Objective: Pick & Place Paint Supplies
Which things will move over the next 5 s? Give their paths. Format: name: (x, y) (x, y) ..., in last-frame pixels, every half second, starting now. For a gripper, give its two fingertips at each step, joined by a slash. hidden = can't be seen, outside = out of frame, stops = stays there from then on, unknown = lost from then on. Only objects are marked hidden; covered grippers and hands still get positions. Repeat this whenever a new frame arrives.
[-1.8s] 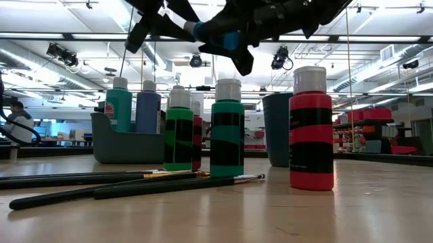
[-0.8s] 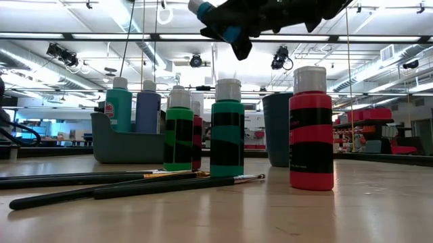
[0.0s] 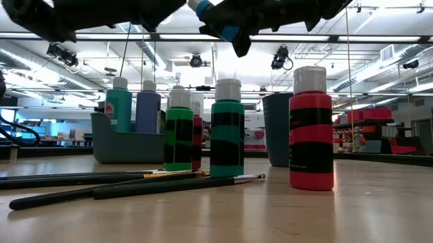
small blue paint bottle: (213, 19) (214, 14) (206, 49) (198, 84) (168, 80) (128, 109) (110, 127) (112, 130) (112, 131) stops
robot's left gripper: (186, 1)/outside (201, 1)/outside outside (194, 64)/(194, 61) (167, 58)/(168, 52) (130, 94)/(130, 92) (112, 111)/(113, 111) (112, 112)/(114, 112) (112, 112)/(115, 112) (112, 114)/(115, 114) (130, 90)/(132, 86)
robot's right gripper: (201, 18)/(200, 29) (200, 11)/(199, 22) (199, 16)/(200, 26) (201, 29)/(205, 40) (202, 33)/(205, 43) stops

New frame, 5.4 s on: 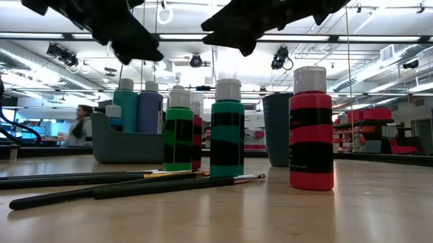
small bright green paint bottle: (179, 131) (179, 131) (177, 131) (174, 127) (163, 114) (136, 96) (138, 118) (136, 133) stops
robot's left gripper: (162, 59)/(158, 48) (187, 79)/(179, 69) (193, 109)/(186, 103) (191, 108)/(186, 104) (176, 86)/(171, 77) (144, 79)/(146, 77) (143, 104)/(148, 106) (141, 112)/(147, 115) (141, 111)/(148, 115) (157, 79)/(164, 85) (164, 27)/(169, 26)
robot's right gripper: (203, 28)/(204, 41) (204, 28)/(204, 41) (207, 35)/(208, 49) (208, 38)/(209, 52) (208, 38)/(209, 52) (208, 37)/(209, 51) (208, 37)/(209, 51) (208, 38)/(209, 52) (208, 38)/(209, 52) (207, 37)/(207, 51) (199, 70)/(197, 79)

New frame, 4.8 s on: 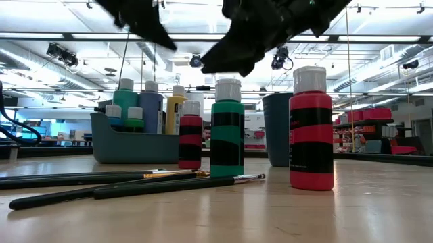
small dark red paint bottle: (191, 135) (191, 135) (191, 135) (191, 135) (170, 103) (177, 113) (184, 125) (185, 131) (187, 137) stops
robot's left gripper: (171, 49)/(176, 51) (145, 30)/(149, 27) (138, 38)/(142, 35) (138, 38)/(142, 35) (138, 38)/(143, 35) (140, 35)/(145, 31) (141, 34)/(145, 31) (141, 34)/(145, 31) (141, 34)/(145, 31) (141, 34)/(145, 31) (143, 31)/(146, 28)
robot's right gripper: (203, 62)/(203, 71) (193, 82)/(192, 89) (189, 99)/(189, 104) (190, 103)/(190, 105) (176, 76)/(177, 81) (168, 83)/(173, 85) (189, 113)/(194, 115) (185, 110)/(193, 111) (199, 72)/(204, 77) (212, 72)/(210, 79) (217, 103)/(215, 106)

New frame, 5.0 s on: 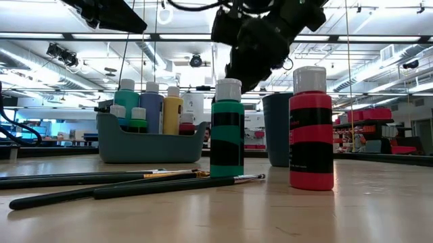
small teal paint bottle: hidden hidden (184, 104) (181, 103) (178, 135) (175, 136) stops
black paintbrush with silver ferrule: (179, 186) (179, 186) (179, 186) (179, 186) (179, 186) (179, 186) (179, 186) (179, 186) (180, 186) (182, 188) (191, 192)
robot's left gripper: (143, 31)/(146, 28) (143, 31)/(147, 27) (143, 31)/(147, 27) (145, 27)/(148, 23) (147, 22)/(150, 18) stops
robot's right gripper: (217, 103)/(215, 106) (224, 112)/(223, 114) (167, 40)/(171, 46) (179, 75)/(185, 79) (178, 119)/(184, 119) (168, 100)/(175, 101) (173, 63)/(175, 70) (202, 4)/(191, 19) (229, 70)/(215, 78) (225, 60)/(210, 71) (225, 69)/(212, 79)

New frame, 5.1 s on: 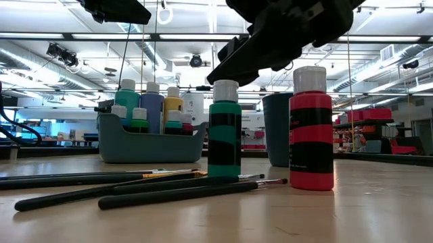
small dark green paint bottle: (225, 130) (225, 130) (223, 130) (218, 129) (195, 96) (190, 98) (193, 125) (192, 135) (189, 136) stops
small bright red paint bottle: (311, 129) (311, 129) (310, 129) (307, 129) (302, 129) stops
black paintbrush with gold ferrule: (112, 189) (112, 189) (114, 190) (118, 190) (123, 192) stops
black paintbrush with silver ferrule: (192, 192) (192, 192) (191, 192) (190, 192) (184, 192) stops
robot's right gripper: (226, 69)/(212, 78) (232, 76)/(218, 86) (222, 83)/(209, 92) (214, 98)/(205, 103) (184, 52)/(183, 57) (185, 79)/(189, 81) (187, 115)/(191, 114) (187, 115)/(192, 114) (186, 87)/(190, 91) outside outside/(283, 1)

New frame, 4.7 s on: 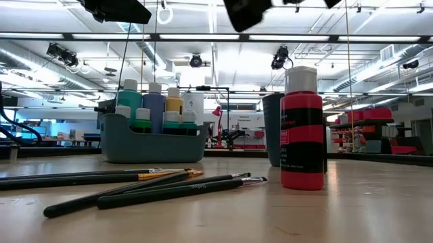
small bright red paint bottle: (302, 129) (302, 129) (301, 129) (300, 129) (245, 67) (188, 17) (174, 77) (167, 123) (169, 128) (171, 133) (172, 136)
robot's right gripper: outside (303, 29)/(269, 40) (311, 43)/(276, 53) (310, 78)/(274, 85) (293, 76)/(270, 81) outside (172, 65)/(177, 68) (164, 109)/(170, 108) (164, 112)/(172, 110) (164, 95)/(171, 93) (215, 25)/(216, 30)

